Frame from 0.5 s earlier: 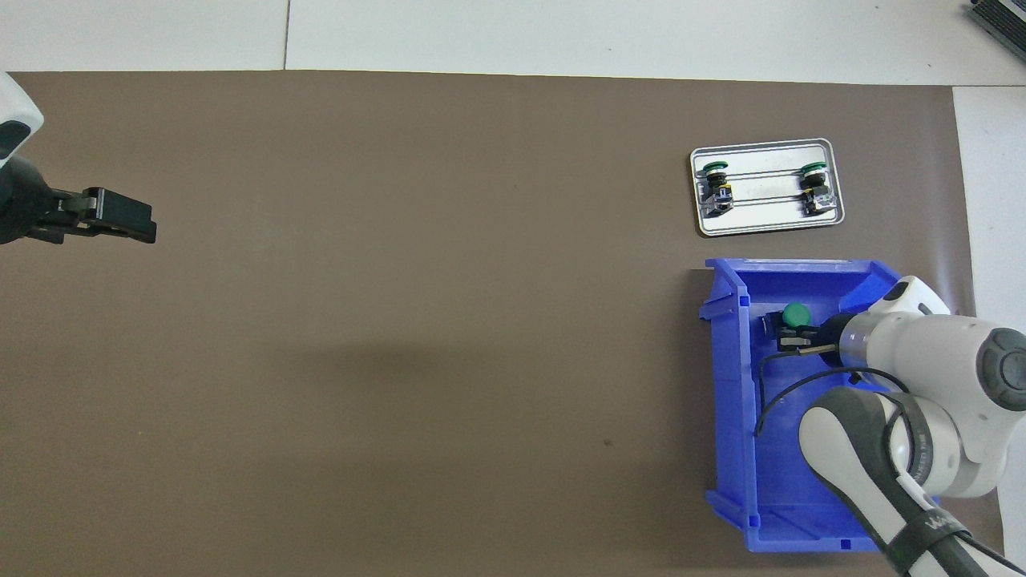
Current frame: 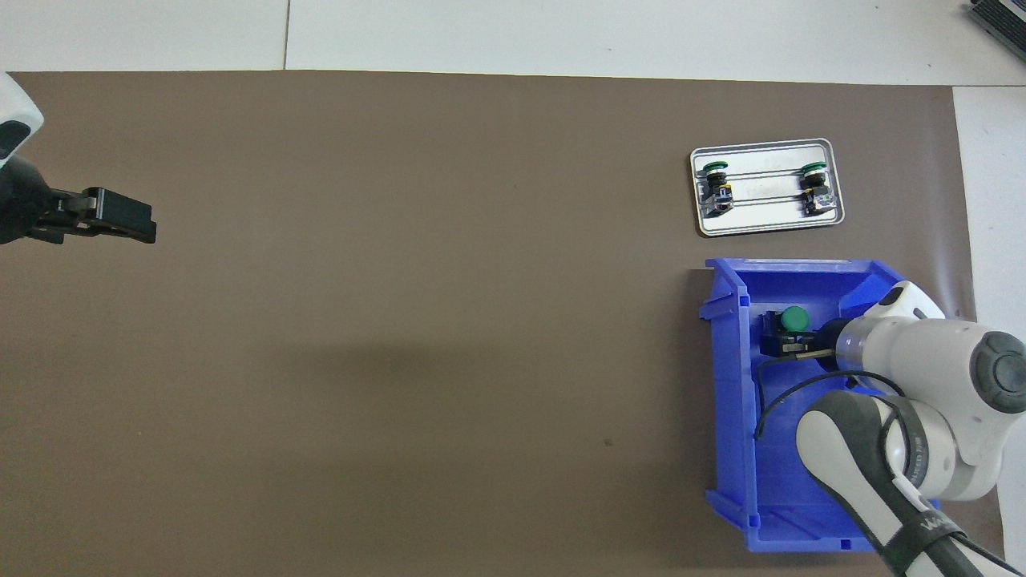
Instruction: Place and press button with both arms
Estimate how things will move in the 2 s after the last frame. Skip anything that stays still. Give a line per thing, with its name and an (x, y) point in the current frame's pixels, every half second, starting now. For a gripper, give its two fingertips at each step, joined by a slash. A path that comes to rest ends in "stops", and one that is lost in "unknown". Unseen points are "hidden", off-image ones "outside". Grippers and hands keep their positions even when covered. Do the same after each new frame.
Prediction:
robot's right gripper: (812, 336)/(765, 339) (849, 305)/(788, 310) (981, 276)/(901, 274) outside/(940, 283) outside/(962, 291)

